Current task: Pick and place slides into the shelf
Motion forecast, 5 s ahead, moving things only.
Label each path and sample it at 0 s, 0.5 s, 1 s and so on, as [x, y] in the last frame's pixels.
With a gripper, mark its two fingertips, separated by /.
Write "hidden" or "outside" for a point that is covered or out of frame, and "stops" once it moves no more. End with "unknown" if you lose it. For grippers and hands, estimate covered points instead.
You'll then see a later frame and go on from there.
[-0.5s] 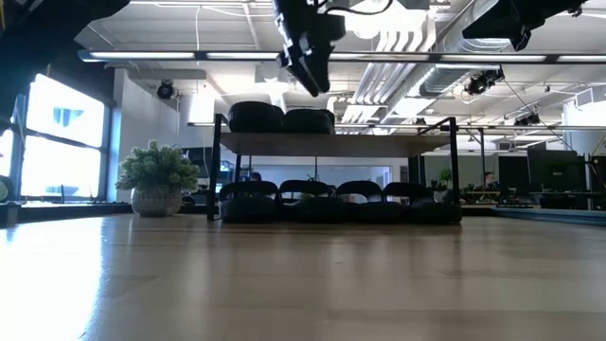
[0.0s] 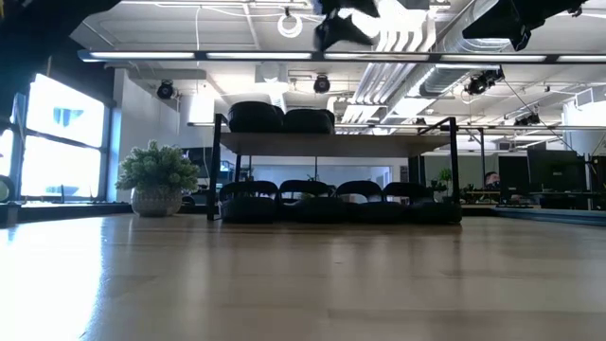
robot's left gripper: [365, 40]/[374, 20] outside outside outside outside outside outside outside outside outside outside
robot's right gripper: [461, 35]/[461, 35] [461, 34]/[461, 34] [463, 36]/[463, 36] [471, 42]/[471, 42] [483, 24]/[483, 24] outside outside outside outside outside outside

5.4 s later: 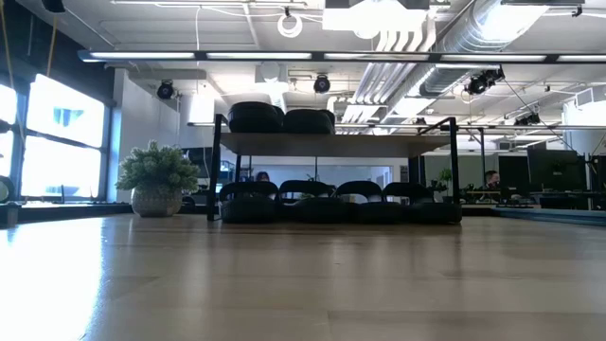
robot's left gripper: outside outside [153, 24]/[153, 24] [160, 50]/[160, 50] [164, 84]/[164, 84] stops
robot's right gripper: outside outside outside [481, 12]/[481, 12] [473, 27]/[473, 27] [464, 90]/[464, 90] [463, 111]/[463, 111] stops

